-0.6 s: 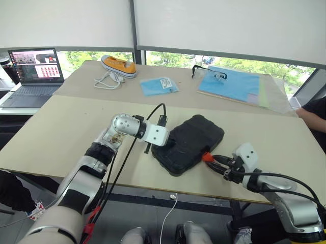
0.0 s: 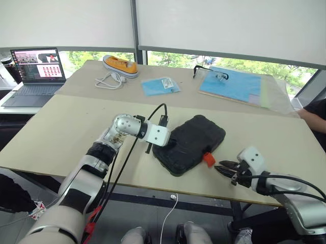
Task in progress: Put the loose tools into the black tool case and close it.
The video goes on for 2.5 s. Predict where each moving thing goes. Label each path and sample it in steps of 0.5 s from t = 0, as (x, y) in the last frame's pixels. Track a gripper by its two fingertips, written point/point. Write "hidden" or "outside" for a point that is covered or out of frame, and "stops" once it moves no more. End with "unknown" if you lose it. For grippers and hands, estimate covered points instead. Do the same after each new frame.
black tool case with orange latch: (189, 145) (186, 144) (187, 145) (184, 144) (183, 144) (181, 142)
left gripper: (176, 140)/(173, 144) (179, 142)/(176, 145) (185, 145)/(182, 148) (183, 143)/(180, 147) stops
right gripper: (214, 167)/(219, 162) (203, 165)/(206, 163) (214, 167)/(216, 165) (202, 165)/(203, 163) (197, 161)/(199, 159) (199, 156)/(201, 154)

